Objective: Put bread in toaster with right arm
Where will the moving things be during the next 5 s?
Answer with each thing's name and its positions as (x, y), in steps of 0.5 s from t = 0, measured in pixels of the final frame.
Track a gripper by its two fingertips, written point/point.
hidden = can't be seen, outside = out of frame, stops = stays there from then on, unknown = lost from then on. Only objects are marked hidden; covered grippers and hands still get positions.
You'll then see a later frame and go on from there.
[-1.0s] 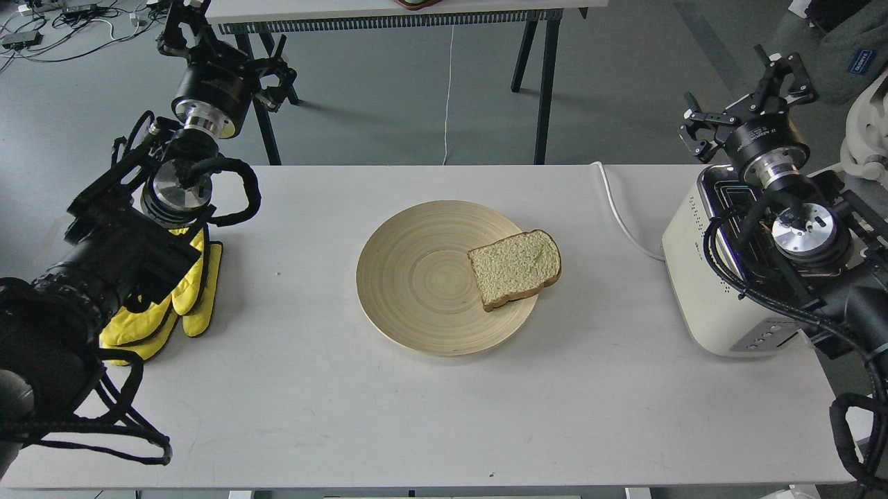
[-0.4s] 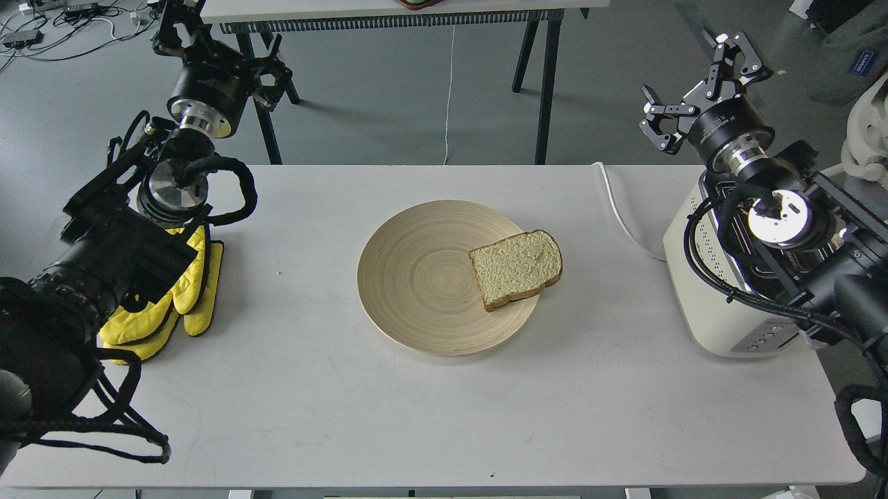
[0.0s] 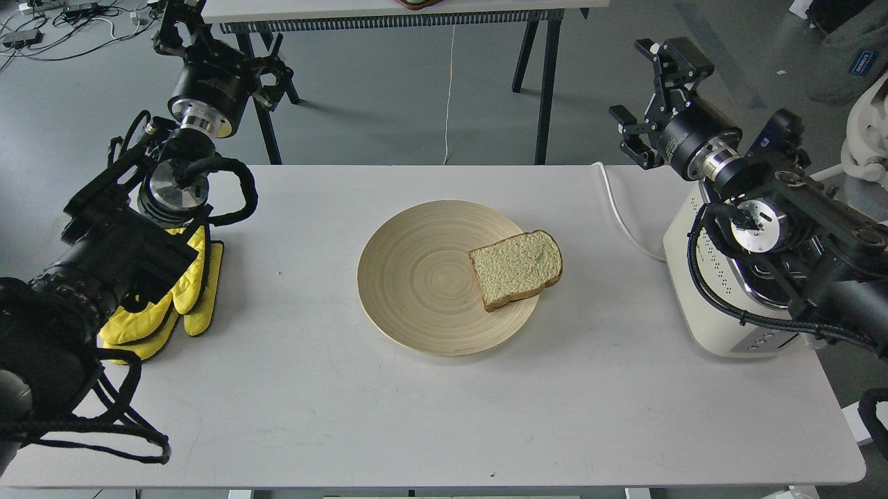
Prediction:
slice of bread: (515, 269) (515, 269) (515, 269) (515, 269) (515, 269) (515, 269) (515, 271) (520, 249) (568, 176) (672, 145) (750, 162)
robot's left gripper: outside/(280, 35) outside/(281, 35) outside/(268, 24) stops
robot's right gripper: (639, 49)/(617, 108) (574, 152)/(592, 190) (566, 211)/(598, 235) (545, 237)/(579, 257) (545, 244)/(570, 259) (539, 251)/(560, 263) (549, 262)/(550, 263) (548, 242)/(548, 243) (598, 156)/(598, 156) (749, 115)/(750, 115) (812, 144)/(812, 144)

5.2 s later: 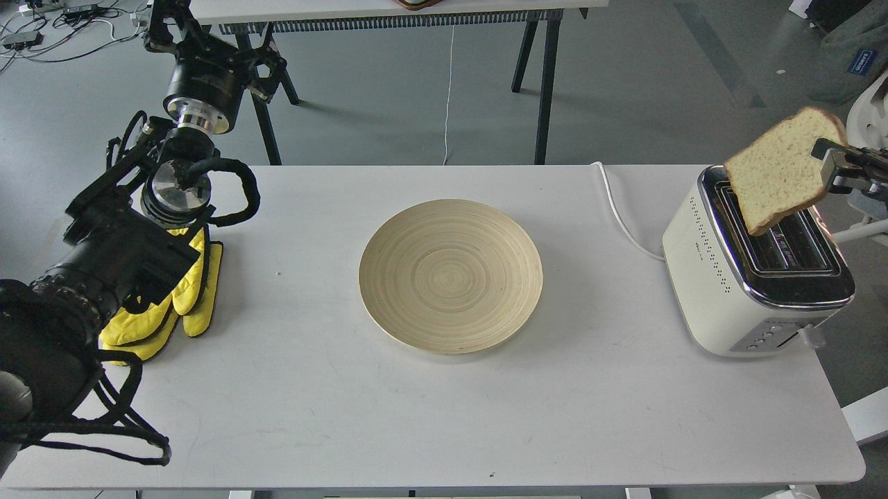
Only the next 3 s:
slice of bread: (784, 169) (796, 196) (781, 210) (770, 218) (764, 225) stops
robot's right gripper: (828, 145)/(829, 145) (842, 172)/(843, 172) (805, 191)/(831, 190) (778, 184)/(841, 182) (669, 46)/(691, 85) outside/(657, 40) (736, 11)/(671, 63)

